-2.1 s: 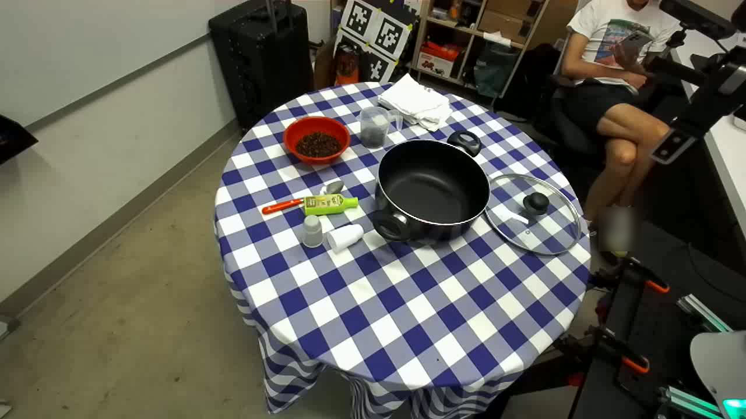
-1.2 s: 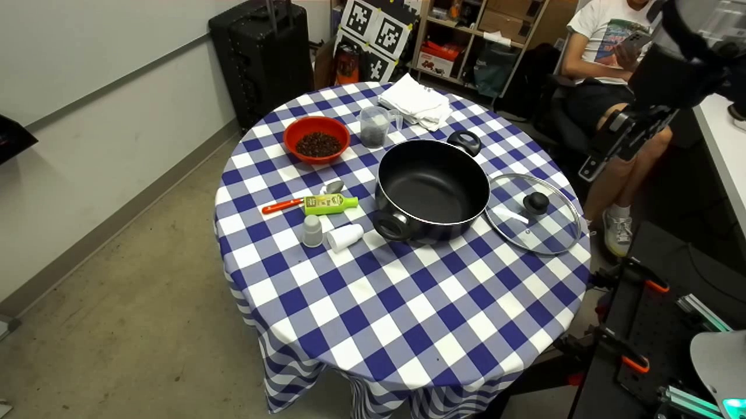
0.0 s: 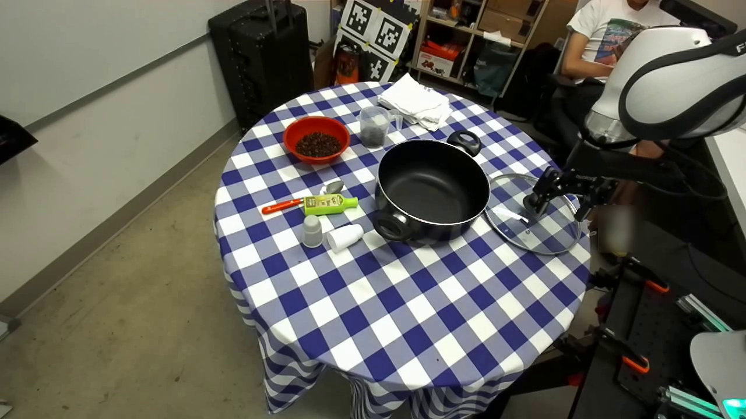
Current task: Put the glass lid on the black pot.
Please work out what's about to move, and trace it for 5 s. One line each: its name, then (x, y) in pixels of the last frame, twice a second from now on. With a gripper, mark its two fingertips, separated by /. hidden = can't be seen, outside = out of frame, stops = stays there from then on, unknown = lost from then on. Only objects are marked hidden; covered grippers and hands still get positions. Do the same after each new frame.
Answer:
gripper: (575, 219)/(537, 215) (574, 209)/(538, 204) (559, 198)/(524, 194) (552, 203)/(517, 200) (555, 202)/(521, 201) (550, 196)/(516, 194) (549, 196)/(515, 195) (553, 200)/(519, 200) (558, 201)/(523, 203) (551, 205)/(527, 206) (548, 206)/(530, 206)

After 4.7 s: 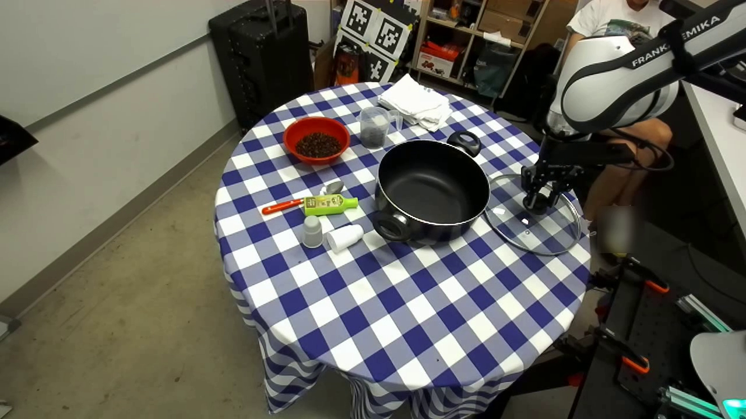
glass lid with black knob: (533, 213) (539, 203) (567, 154) (579, 117) (529, 125) (480, 133) (443, 142) (440, 157) (440, 167) stops
gripper: (548, 206)/(530, 206) (551, 204)/(533, 205) (593, 164)/(572, 165) (607, 93)/(584, 98) (540, 66)/(520, 75) (491, 95)/(474, 105) (466, 127)/(452, 138) (462, 141)/(449, 153) (462, 150)/(449, 161) stops

